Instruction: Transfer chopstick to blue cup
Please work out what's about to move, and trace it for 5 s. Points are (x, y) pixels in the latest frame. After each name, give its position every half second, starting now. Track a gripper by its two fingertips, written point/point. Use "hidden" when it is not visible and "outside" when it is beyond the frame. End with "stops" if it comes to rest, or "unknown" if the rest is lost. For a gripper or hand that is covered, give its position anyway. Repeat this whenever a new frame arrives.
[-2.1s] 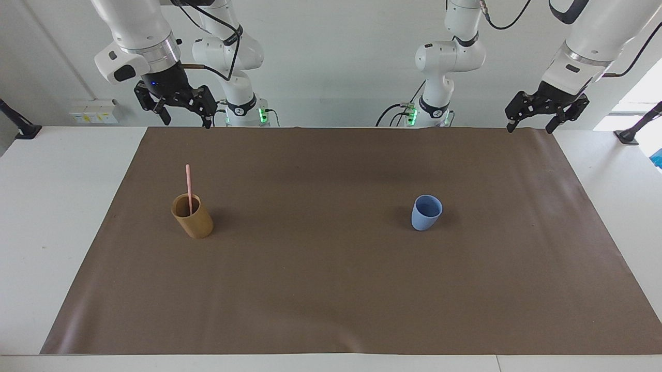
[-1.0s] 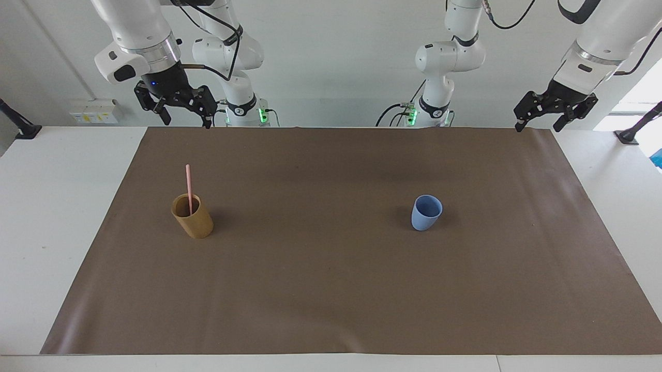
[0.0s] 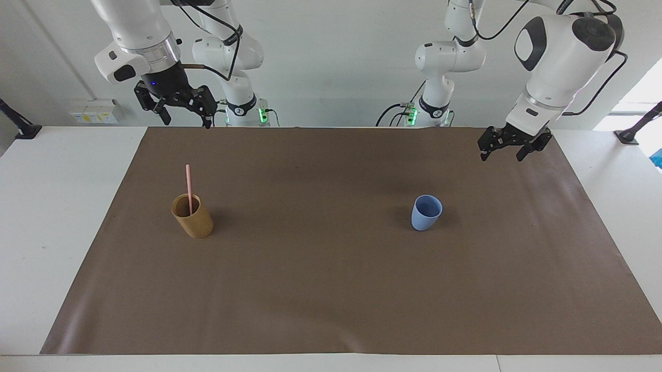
blue cup: (426, 213) (426, 213) (426, 213) (426, 213) (426, 213) (426, 209) (401, 202) (344, 198) (315, 206) (310, 211) (309, 212)
robot's left gripper: (484, 160)/(518, 160) (463, 180)/(495, 179) (436, 198)/(465, 195) (432, 205)/(459, 200) (429, 208)/(444, 204) (436, 207)/(437, 206) (409, 192)/(411, 192) (354, 193)/(356, 193) (322, 203)/(323, 203) (320, 205)/(322, 204) (315, 207)/(328, 204)
robot's right gripper: (170, 122)/(208, 125) (170, 122)/(208, 125) (170, 122)/(208, 125) (170, 122)/(208, 125) (168, 122)/(206, 126) (165, 122)/(203, 126) (163, 126)/(201, 129) (163, 130)/(201, 134) (160, 157)/(196, 160) (167, 171)/(200, 174) (170, 172)/(202, 173)

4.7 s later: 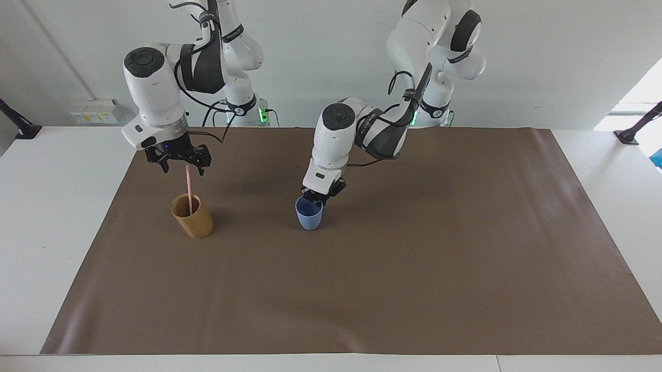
pink chopstick: (190, 198) (190, 198) (187, 200) (178, 194) (178, 182) (231, 159) (271, 159) (297, 173) (306, 188) (305, 194) (303, 194)
robot's left gripper: (317, 206)/(322, 204) (324, 207)/(348, 198) (380, 196)/(408, 186) (436, 185)/(466, 178) (473, 170)/(506, 169) (502, 159)/(536, 160) (503, 160)/(538, 161) (520, 128)/(558, 127) (517, 130)/(553, 130) stops
robot's right gripper: (168, 171)/(201, 173) (175, 173)/(198, 172) (181, 175)/(184, 175) (170, 159)/(173, 159) (173, 141)/(177, 140) (226, 120)/(229, 120) (274, 124)/(277, 125) (299, 140)/(301, 141) (302, 162)/(304, 163) (303, 173)/(306, 176) (291, 171)/(309, 184)

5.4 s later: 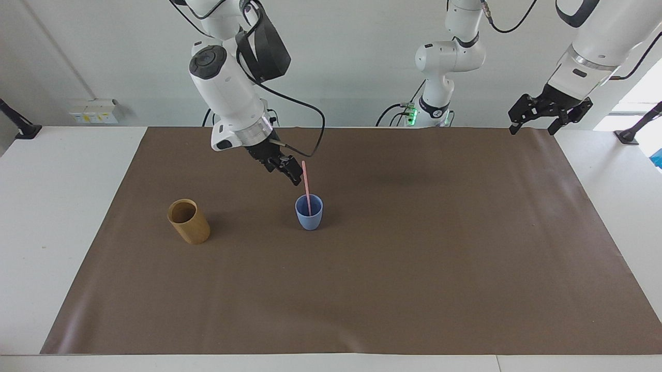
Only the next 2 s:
robot's right gripper: (272, 170)/(296, 182) (201, 151)/(233, 155) (169, 114)/(207, 118) (168, 118)/(206, 121) (168, 122)/(206, 124)

